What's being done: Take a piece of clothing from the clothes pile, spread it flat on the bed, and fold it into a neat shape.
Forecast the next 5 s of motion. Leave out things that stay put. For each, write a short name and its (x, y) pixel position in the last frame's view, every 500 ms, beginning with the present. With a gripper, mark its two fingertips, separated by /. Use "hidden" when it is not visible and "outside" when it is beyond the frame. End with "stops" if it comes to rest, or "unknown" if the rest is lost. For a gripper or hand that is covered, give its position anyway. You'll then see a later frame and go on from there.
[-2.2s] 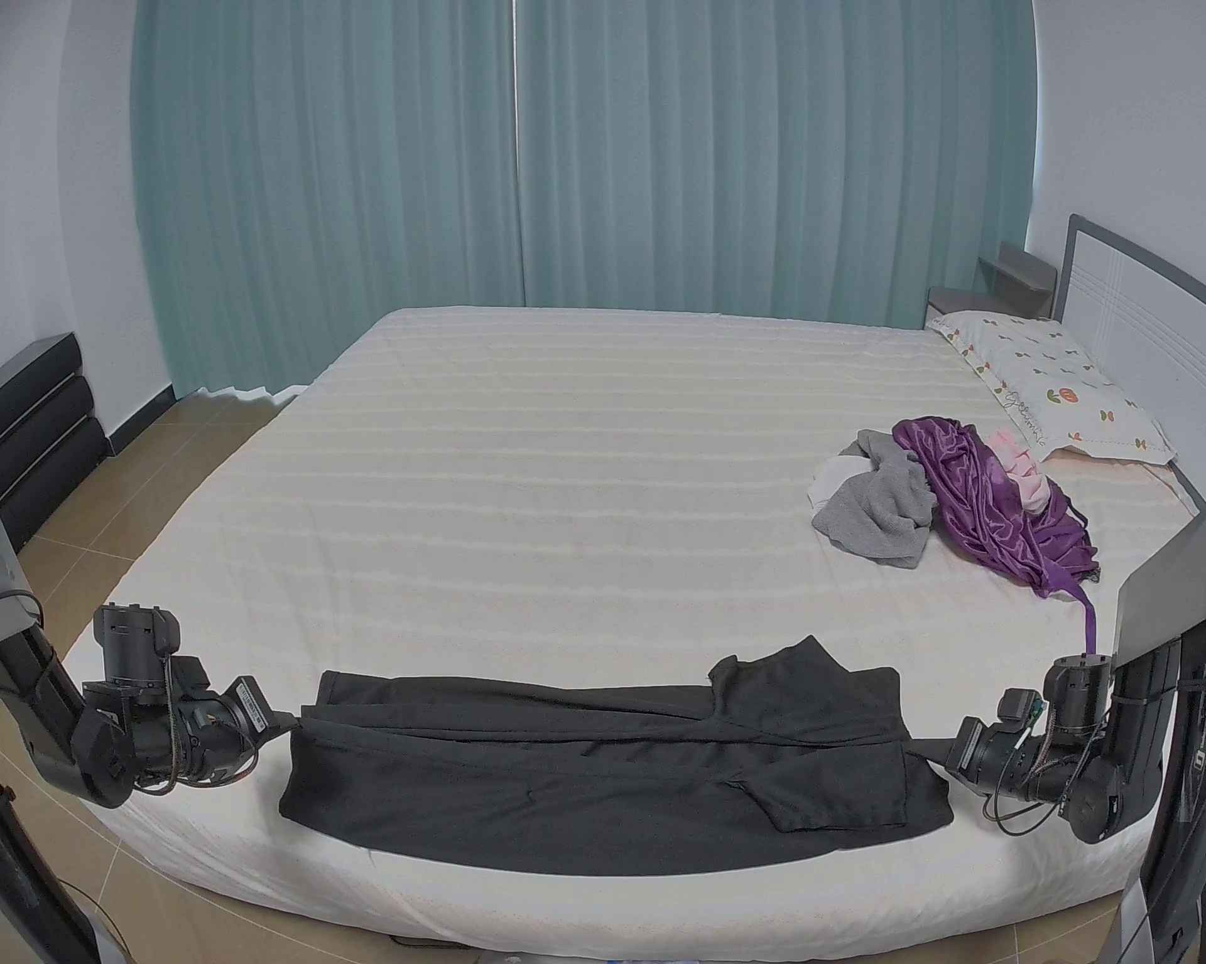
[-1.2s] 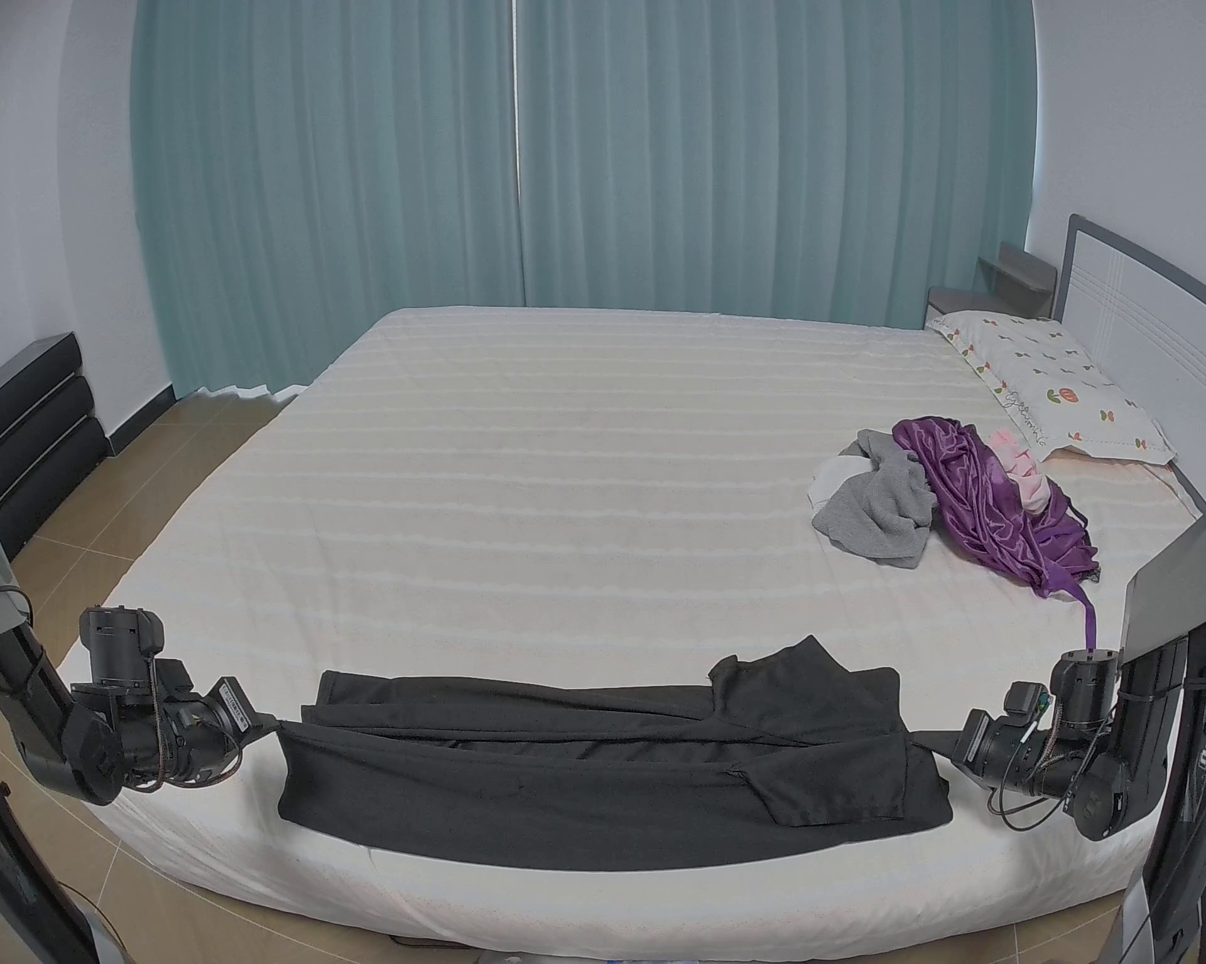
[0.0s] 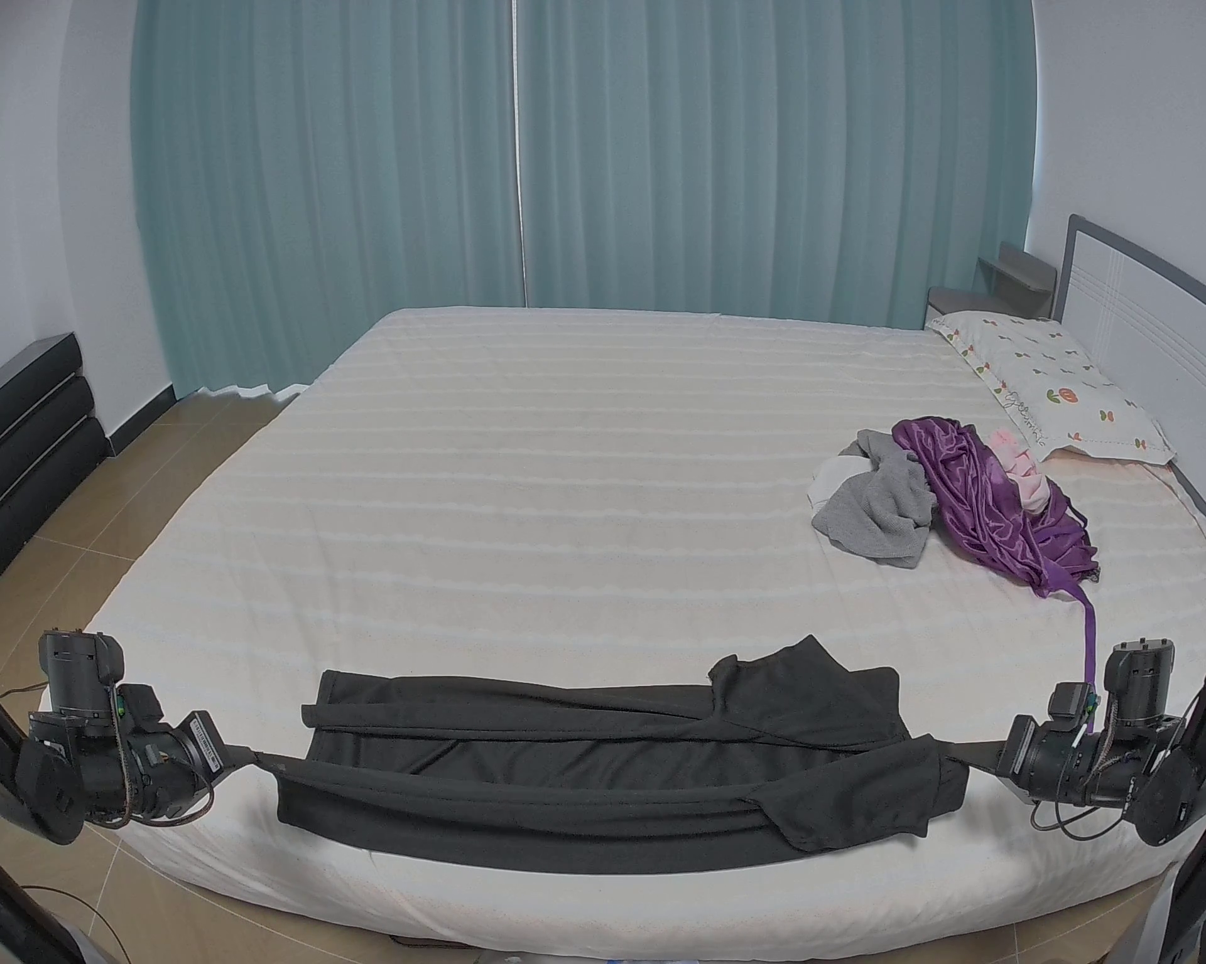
robot's left gripper: (248, 755)/(251, 753) (238, 765)/(241, 763) (232, 773)/(235, 771) (247, 756)/(250, 754) (278, 751)/(281, 749) (287, 760)/(291, 758) (284, 774)/(319, 754) (257, 732)/(311, 684) (286, 728)/(343, 675) (304, 727)/(349, 683) (313, 701)/(317, 698)
robot's right gripper: (952, 750)/(954, 752) (966, 760)/(968, 761) (968, 765)/(971, 767) (951, 751)/(953, 752) (927, 748)/(930, 749) (914, 755)/(916, 756) (892, 742)/(930, 762) (888, 657)/(932, 703) (866, 654)/(906, 711) (860, 665)/(901, 724) (847, 667)/(891, 727)

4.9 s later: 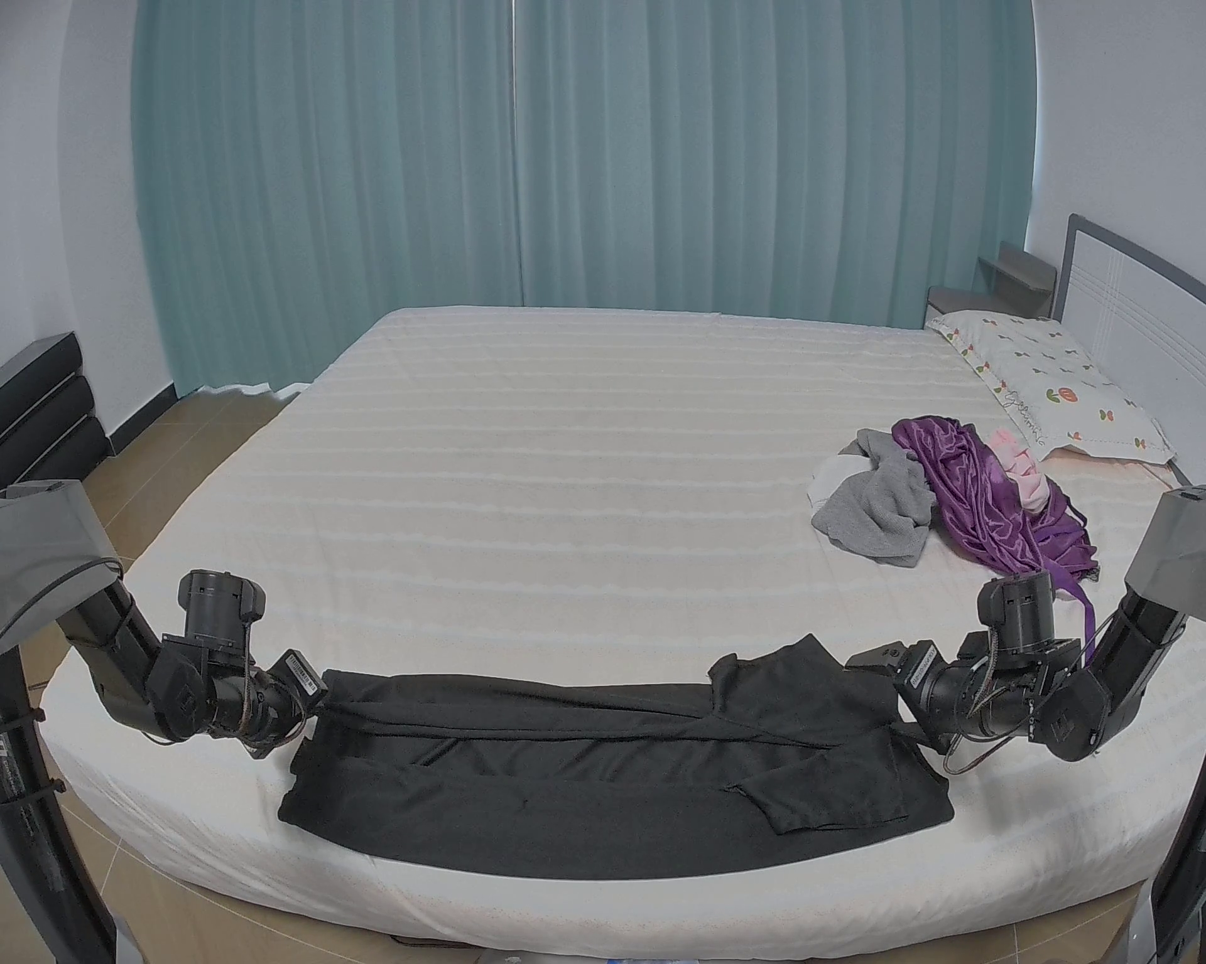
black dress: (626, 772) (626, 770) (626, 770) (626, 770) (626, 770) (622, 765) (612, 747) (607, 727) (604, 715) (605, 719) (608, 730)
robot's left gripper: (315, 708)/(319, 704) (306, 682)/(309, 678) (305, 677)/(309, 674) (308, 679)/(312, 676) (308, 679)/(311, 675) (305, 667)/(309, 664) (304, 621)/(307, 617) (298, 580)/(301, 576) (291, 566)/(294, 562) (295, 573)/(298, 569) (294, 591)/(297, 587)
robot's right gripper: (850, 667)/(894, 726) (842, 673)/(887, 733) (861, 680)/(910, 736) (865, 700)/(898, 735) (886, 704)/(888, 707) (899, 663)/(901, 666) (902, 620)/(904, 624) (905, 584)/(907, 588) (898, 554)/(900, 557) (888, 563)/(890, 566) (898, 590)/(900, 593)

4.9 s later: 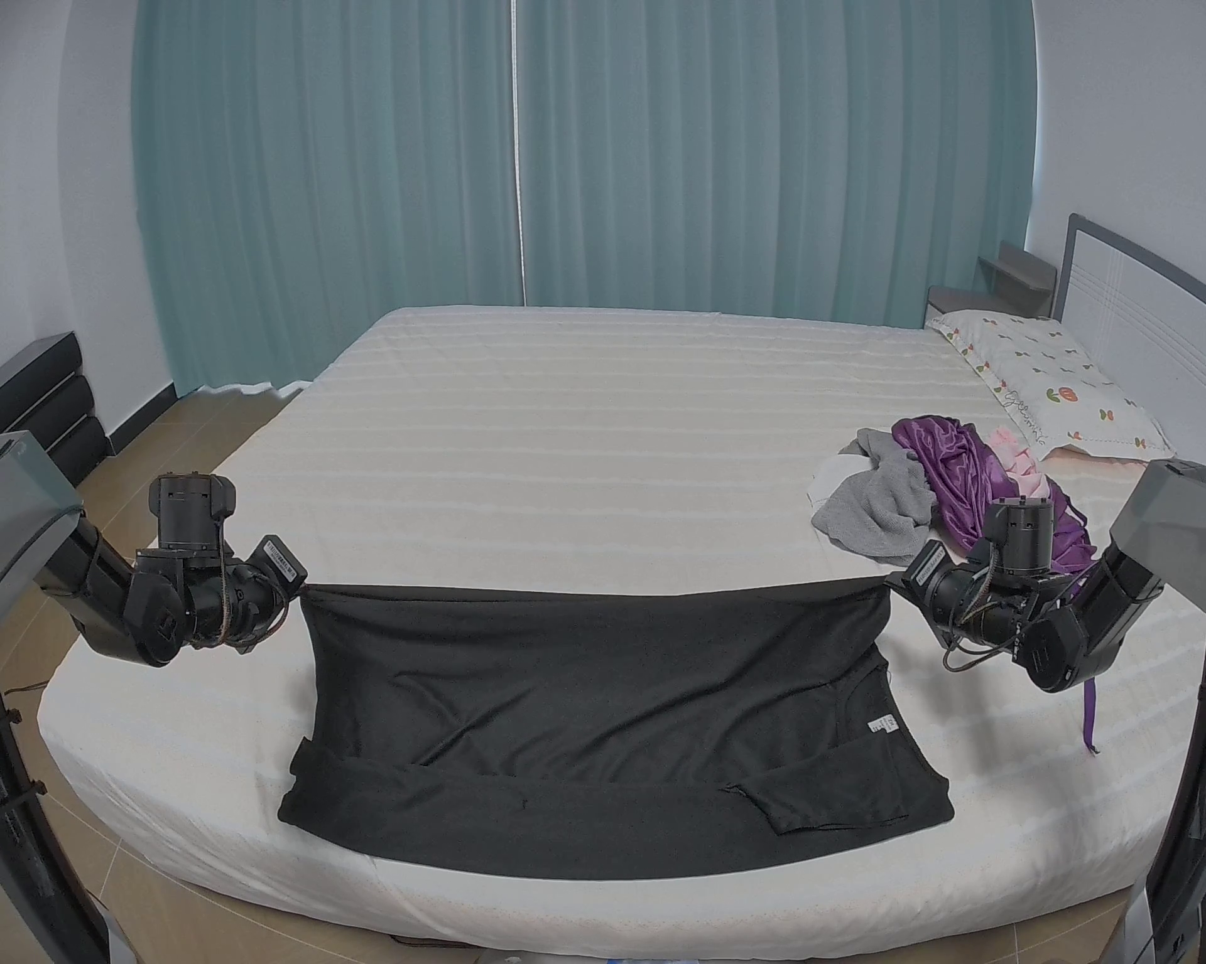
black dress: (607, 725) (614, 748) (622, 772) stops
robot's left gripper: (297, 588)/(300, 584) (286, 627)/(289, 624) (286, 688)/(290, 685) (291, 731)/(295, 729) (282, 749)/(319, 728) (270, 701)/(327, 651) (301, 701)/(355, 654) (319, 696)/(346, 674) (320, 678)/(323, 675) (298, 697)/(339, 654) (301, 725)/(357, 693)
robot's right gripper: (893, 580)/(895, 584) (916, 634)/(918, 637) (919, 691)/(921, 694) (913, 721)/(916, 723) (892, 726)/(929, 747) (899, 681)/(937, 729) (901, 688)/(932, 741) stops

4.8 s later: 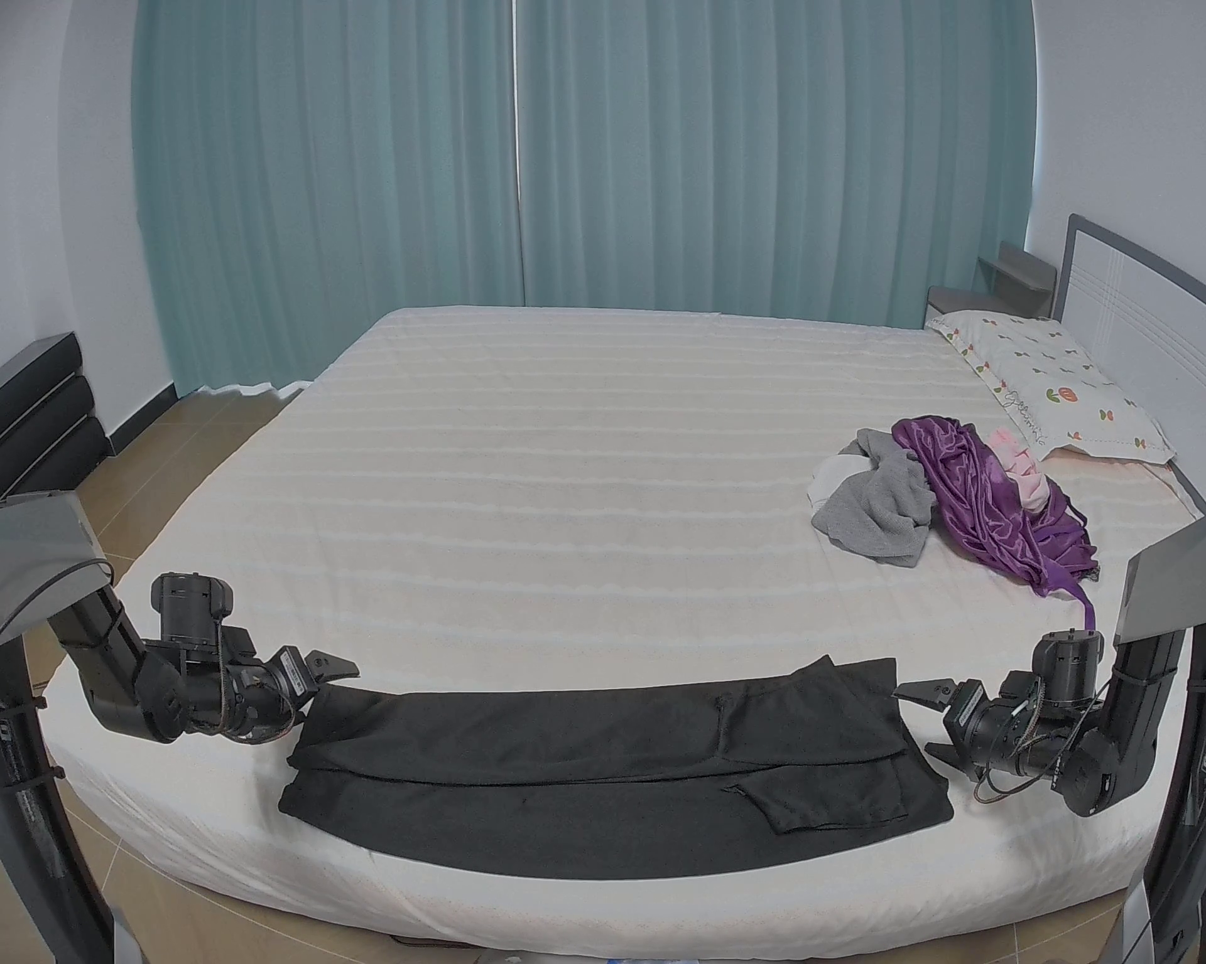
black dress: (622, 776) (622, 776) (622, 776) (620, 774) (625, 755) (626, 744) (599, 743) (566, 745) (535, 747) (505, 748) (486, 749)
robot's left gripper: (302, 713)/(353, 669) (303, 749)/(363, 729) (324, 746)/(335, 743) (322, 736)/(327, 734) (324, 732)/(329, 731) (333, 716)/(338, 714) (349, 697)/(353, 694) (399, 683)/(405, 680) (485, 673)/(492, 670) (528, 689)/(537, 686) (500, 708)/(586, 668)

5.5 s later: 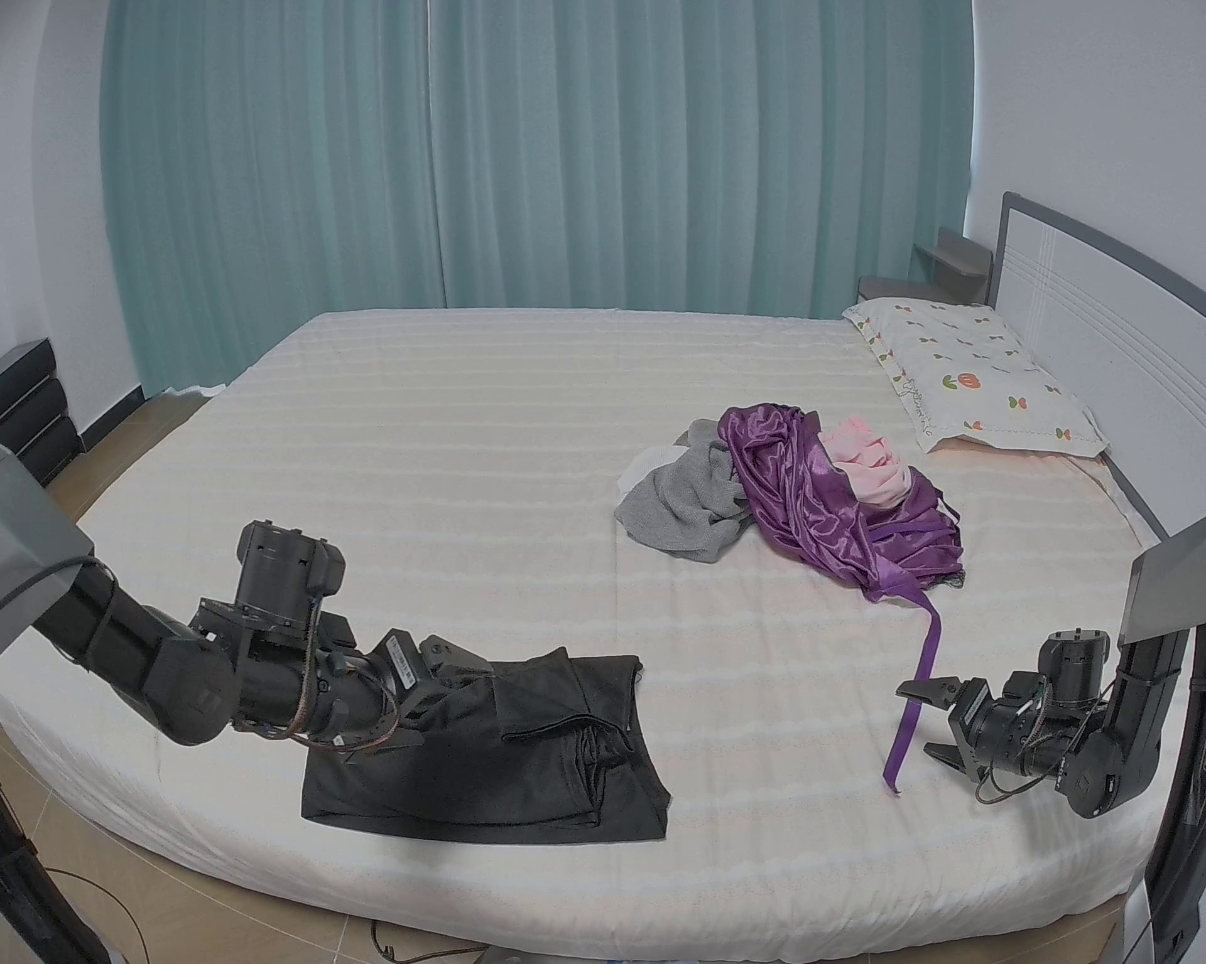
black dress: (486, 749) (533, 751) (607, 758) (681, 764) (710, 766) stops
robot's left gripper: (419, 733)/(486, 668) (382, 751)/(433, 682) (382, 770)/(429, 703) stops
robot's right gripper: (900, 691)/(927, 747) (883, 691)/(915, 742) (771, 727)/(826, 765) (673, 698)/(742, 735) (698, 673)/(764, 711) (795, 616)/(854, 651) (783, 636)/(837, 669) (804, 669)/(807, 670) (843, 661)/(846, 663) (832, 658)/(881, 693) (829, 747)/(879, 771)

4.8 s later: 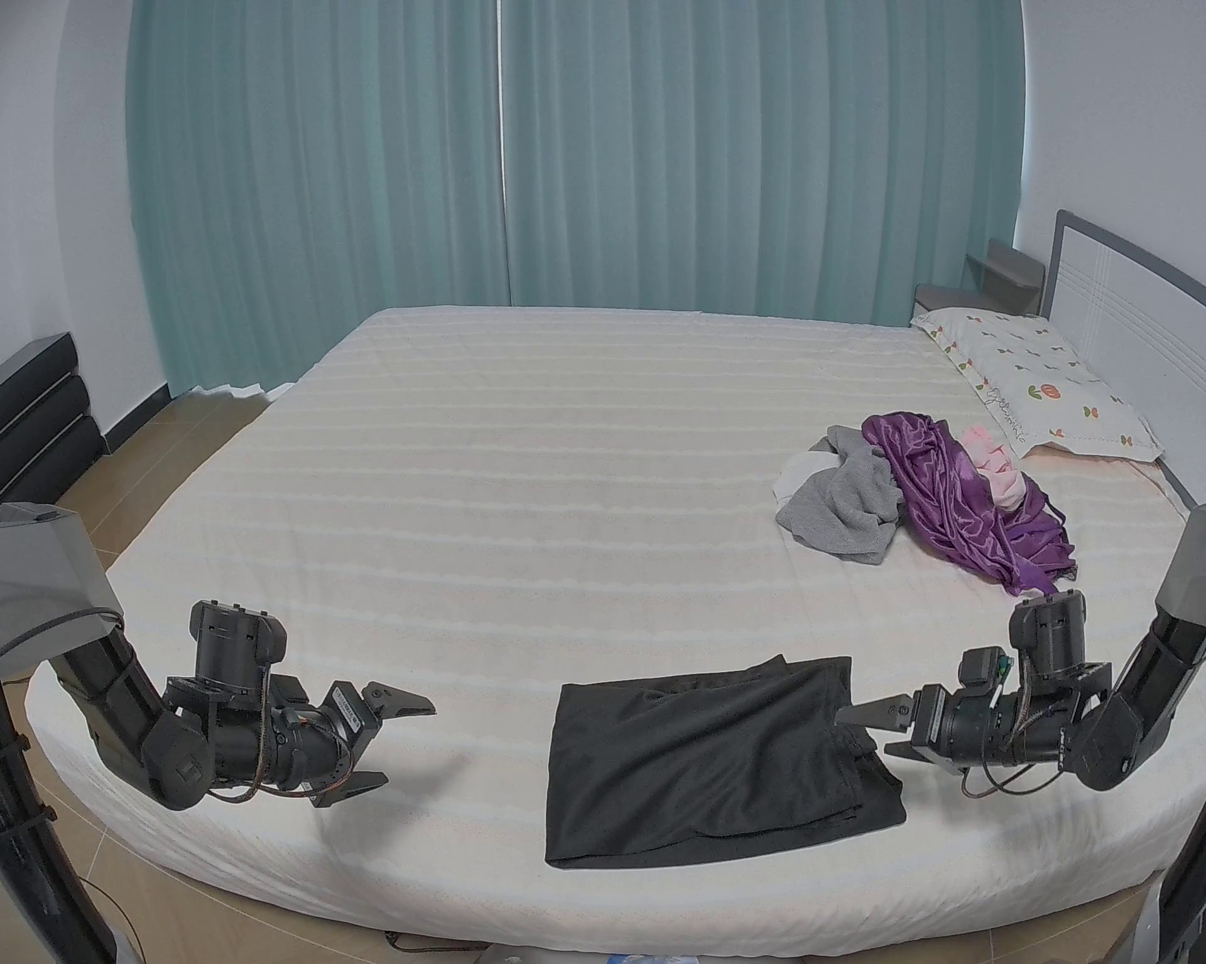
robot's left gripper: (385, 774)/(431, 706) (385, 775)/(431, 707) (385, 774)/(431, 707) (385, 775)/(431, 707) (385, 775)/(431, 707) (385, 774)/(431, 707) (386, 775)/(432, 708) (414, 720)/(462, 653) (517, 686)/(580, 631) (549, 702)/(617, 662) (579, 680)/(583, 678)
robot's right gripper: (839, 717)/(887, 748) (818, 754)/(869, 773) (855, 798)/(858, 798) (890, 806)/(893, 806) (871, 786)/(916, 791) (823, 665)/(873, 692) (832, 679)/(835, 680) (853, 657)/(856, 659) stops

